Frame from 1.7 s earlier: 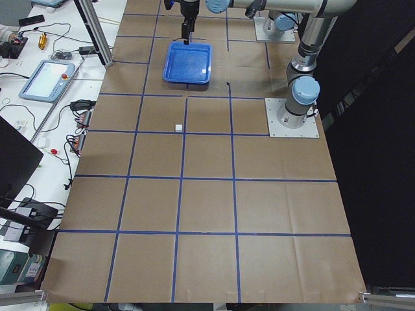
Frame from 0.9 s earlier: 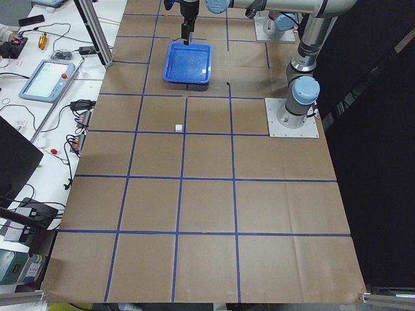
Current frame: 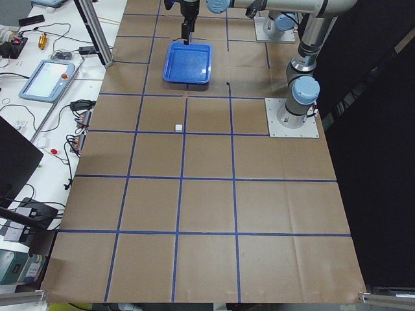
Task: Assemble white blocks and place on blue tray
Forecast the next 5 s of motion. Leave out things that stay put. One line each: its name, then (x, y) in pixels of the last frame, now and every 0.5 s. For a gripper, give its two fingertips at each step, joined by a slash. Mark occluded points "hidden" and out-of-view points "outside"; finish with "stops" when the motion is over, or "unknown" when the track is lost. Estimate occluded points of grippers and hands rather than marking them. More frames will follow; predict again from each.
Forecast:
robot's left gripper: (187, 45)/(192, 33) (186, 45)/(192, 33) (185, 46)/(192, 35) (176, 55)/(186, 45) (167, 75)/(181, 66) (159, 97)/(176, 91) (159, 112)/(177, 110) (165, 121)/(182, 119) (169, 125)/(186, 123) (173, 126)/(189, 125) (175, 127)/(186, 126)
robot's right gripper: outside outside outside outside outside outside (197, 14)/(185, 14) (196, 19)/(184, 18) (196, 21)/(183, 21) stops

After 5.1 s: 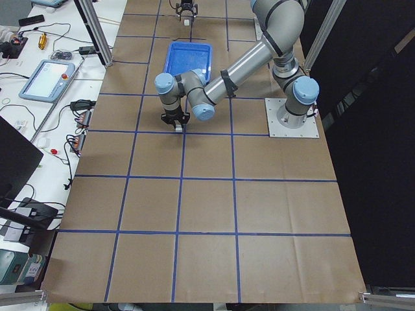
small white block: (179, 128) (177, 111) (175, 94) (173, 77) (180, 70) (188, 64) stops
small white block: (187, 22) (186, 19) (185, 16) (184, 13) hidden hidden hidden hidden hidden hidden hidden
robot's left gripper: (177, 127)/(183, 127) (172, 123)/(179, 123) (167, 101)/(173, 102) (170, 78)/(176, 79) (181, 64)/(187, 64) (188, 62)/(193, 62) (188, 63)/(193, 63) (185, 61)/(195, 61) (182, 53)/(196, 53) (181, 47)/(196, 44) (185, 45)/(200, 38)
robot's right gripper: (195, 22)/(183, 22) (192, 24)/(185, 23) (190, 23)/(186, 23) (189, 16)/(184, 15) (189, 7)/(183, 7) (190, 10)/(185, 9) (193, 16)/(188, 16) (196, 23)/(191, 23) (197, 30)/(192, 30) (197, 35)/(192, 36) (196, 44)/(191, 44)

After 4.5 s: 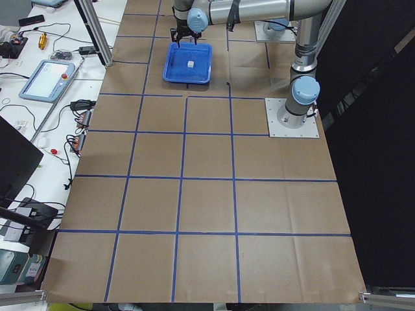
small white block: hidden hidden hidden (189, 47) (189, 49) (189, 53) (190, 56) (190, 58) stops
robot's left gripper: (181, 47)/(196, 44) (185, 45)/(200, 38) (183, 41)/(194, 30) (184, 42)/(190, 29) (185, 44)/(190, 31) (188, 44)/(193, 30) (189, 46)/(193, 34) stops
robot's right gripper: (197, 35)/(192, 35) (197, 43)/(191, 43) (195, 48)/(189, 48) (193, 48)/(188, 48) (194, 52)/(188, 52) (195, 56)/(189, 56) (195, 59)/(189, 58) stops

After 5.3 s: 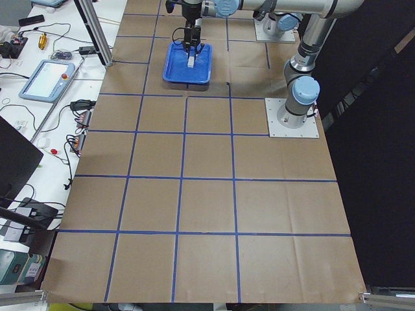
robot's right gripper: (196, 61)/(190, 60) (196, 61)/(190, 60) (196, 61)/(190, 61) (196, 62)/(190, 61) (196, 62)/(190, 61) (197, 61)/(189, 60) (197, 58)/(184, 56) (193, 50)/(179, 48) (193, 42)/(179, 40) (195, 29)/(181, 27) (195, 15)/(184, 10)

